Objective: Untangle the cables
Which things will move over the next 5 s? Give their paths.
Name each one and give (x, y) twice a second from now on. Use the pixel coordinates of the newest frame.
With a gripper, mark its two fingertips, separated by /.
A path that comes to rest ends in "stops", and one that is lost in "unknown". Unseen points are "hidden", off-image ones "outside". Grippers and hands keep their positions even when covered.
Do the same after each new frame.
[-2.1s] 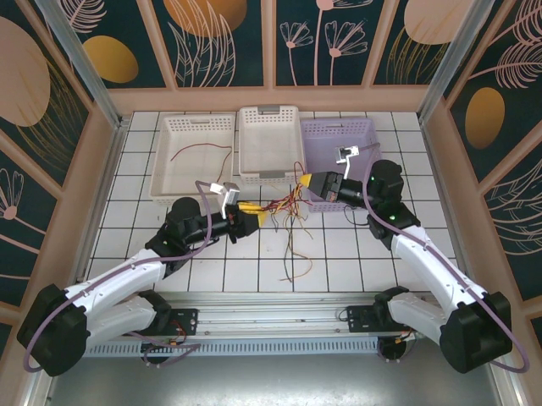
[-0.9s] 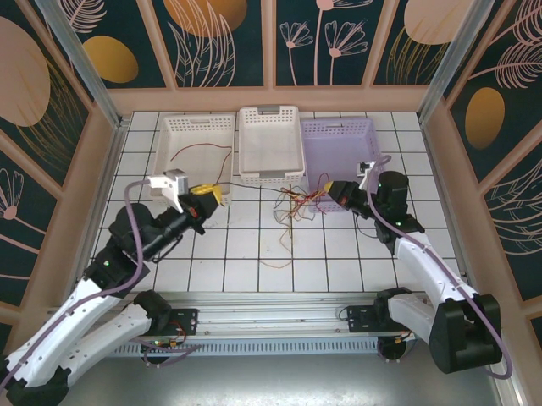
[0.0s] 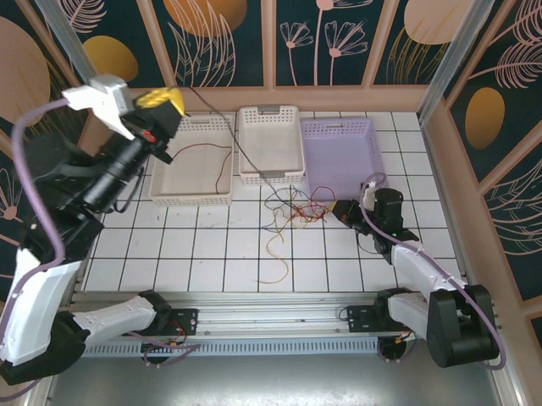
black cable: (244, 152) (187, 136) (275, 121) (264, 109) (277, 136) (277, 143) (272, 142) stops
red cable: (317, 206) (314, 206) (314, 207) (313, 209) (310, 211) (309, 211) (309, 211) (309, 211) (306, 209) (302, 208) (300, 207)
robot's left gripper: (176, 90)/(176, 90) (175, 57)/(175, 57) (233, 54)/(233, 54) (254, 65)/(254, 65) (270, 117)/(270, 117) (272, 147)/(272, 147) (263, 157)/(270, 157) (251, 148)/(273, 147) (262, 209)/(280, 214) (268, 222)/(283, 231) (275, 222)/(282, 227)
robot's right gripper: (332, 206)/(332, 206) (332, 207)/(332, 207) (329, 205)/(329, 205) (328, 208)/(328, 208) (321, 211)/(321, 211) (323, 210)/(323, 210) (323, 211)/(323, 211) (323, 208)/(323, 208) (319, 207)/(319, 207) (314, 204)/(314, 204) (311, 205)/(311, 205)

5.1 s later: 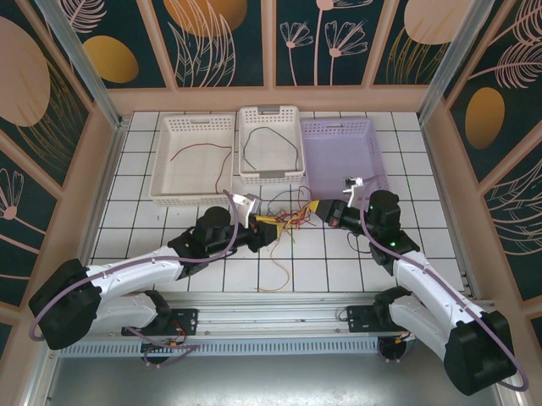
black cable: (285, 207) (282, 214) (280, 219) (280, 219) (279, 218) (279, 216) (279, 216) (279, 216) (278, 216) (278, 217) (260, 217)
tangle of yellow, red and black cables: (284, 228) (280, 228) (278, 229) (277, 229) (276, 230) (278, 233) (278, 233) (278, 233) (277, 232) (276, 228) (257, 225)
robot's left gripper: (276, 223)/(281, 226) (276, 222)/(276, 222) (269, 218)/(278, 227) (272, 225)/(272, 225) (255, 210)/(255, 210) (258, 217)/(268, 224) (269, 233)/(278, 241) (268, 232)/(278, 239) (273, 231)/(279, 234) (274, 231)/(274, 231) (252, 213)/(252, 213)
robot's right gripper: (311, 204)/(311, 204) (311, 205)/(311, 205) (310, 206)/(310, 206) (310, 206)/(310, 206) (311, 210)/(311, 210) (311, 213)/(311, 213) (312, 212)/(312, 212) (310, 211)/(310, 211) (310, 210)/(310, 210) (311, 209)/(311, 209) (320, 214)/(320, 214)

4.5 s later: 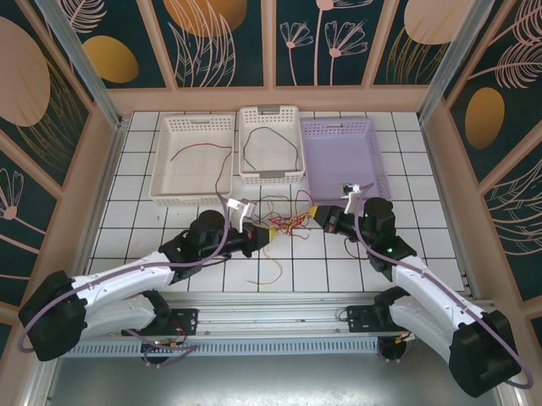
red cable: (296, 213) (303, 215) (314, 218) (310, 208) (286, 177) (256, 149) (210, 141) (204, 163) (202, 172) (201, 179) (200, 181)
black cable: (278, 217) (260, 217) (236, 198) (217, 190) (209, 206) (202, 218) (203, 218) (210, 220) stops
tangle of yellow, red and black cables: (276, 228) (257, 225) (237, 197) (219, 183) (206, 197) (196, 210) (202, 215) (210, 218) (212, 219) stops
robot's left gripper: (274, 231)/(274, 231) (252, 213)/(252, 213) (220, 179)/(220, 179) (206, 174)/(206, 174) (182, 190)/(182, 190) (178, 209)/(178, 209) (181, 212)/(181, 212) (191, 214)/(191, 214) (195, 215)/(195, 215) stops
robot's right gripper: (311, 209)/(311, 209) (320, 214)/(320, 214) (335, 221)/(335, 221) (335, 215)/(335, 215) (311, 179)/(311, 179) (277, 139)/(277, 139) (220, 122)/(220, 122) (213, 153)/(213, 153) (210, 162)/(210, 162) (207, 164)/(212, 164) (203, 158)/(212, 158)

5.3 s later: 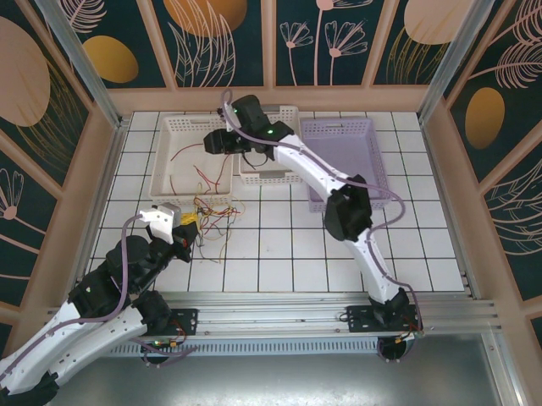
black cable: (213, 222) (237, 218) (261, 214) (274, 211) (275, 210) (274, 210) (275, 210) (275, 211) (287, 211) (309, 205) (327, 195)
tangle of yellow, red and black cables: (214, 220) (236, 216) (258, 213) (269, 211) (270, 211) (269, 211) (268, 212) (266, 214) (260, 218) (249, 220) (241, 219)
robot's left gripper: (196, 216)/(196, 216) (199, 215)/(199, 215) (238, 201)/(238, 201) (255, 196)/(255, 196) (253, 200)/(253, 200) (249, 200)/(249, 200) (248, 201)/(248, 201) (246, 203)/(246, 203) (235, 209)/(235, 209) (217, 212)/(217, 212) (205, 212)/(205, 212)
robot's right gripper: (205, 146)/(216, 145) (246, 156)/(261, 150) (289, 209)/(306, 199) (298, 226)/(314, 220) (296, 220)/(312, 216) (291, 217)/(306, 212) (286, 217)/(298, 212) (288, 211)/(290, 210) (308, 201)/(308, 201) (345, 196)/(345, 196) (383, 184)/(383, 184)

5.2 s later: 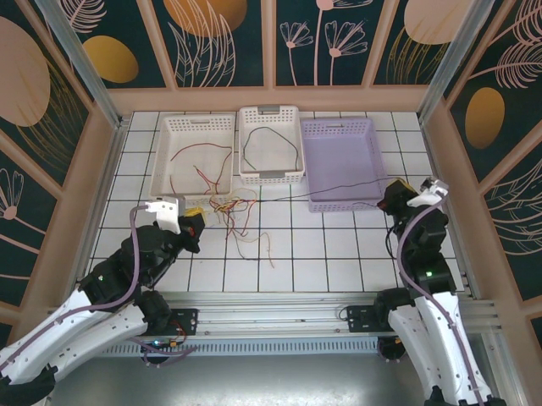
black cable: (334, 190) (353, 177) (303, 185) (276, 200) (258, 215) (251, 219) (247, 220) (246, 219) (256, 215) (288, 201) (335, 179)
tangle of yellow, red and black cables: (239, 218) (241, 218) (226, 219) (223, 220) (224, 222) (223, 222) (223, 222) (222, 222) (224, 221) (232, 218) (224, 219)
robot's right gripper: (396, 179)/(396, 179) (419, 159)/(419, 159) (337, 162)/(337, 162) (282, 199)/(282, 199) (257, 218)/(258, 218) (245, 223)/(249, 220) (239, 226)/(245, 222) (237, 221)/(245, 217) (245, 214)/(245, 214) (307, 191)/(308, 191) (347, 175)/(348, 175)

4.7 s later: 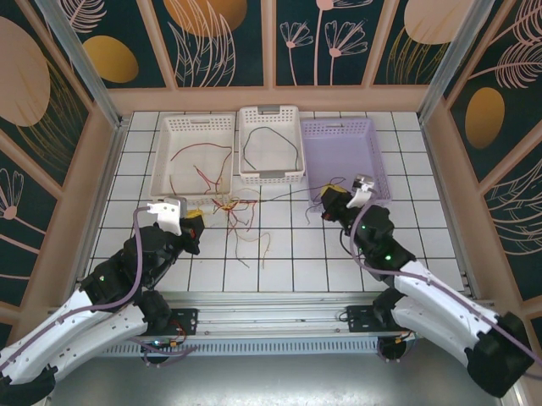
black cable: (306, 194) (338, 170) (299, 153) (267, 142) (263, 134) (259, 125) (259, 120) (262, 144) (263, 158) (263, 155) (263, 152)
tangle of yellow, red and black cables: (236, 217) (220, 220) (224, 221) stops
robot's right gripper: (326, 186)/(326, 186) (352, 170)/(352, 170) (308, 142)/(308, 142) (270, 132)/(270, 132) (263, 145)/(263, 145) (265, 141)/(265, 141) (271, 102)/(271, 102) (271, 129)/(271, 129) (271, 150)/(271, 150) (269, 149)/(271, 149) (265, 142)/(265, 142)

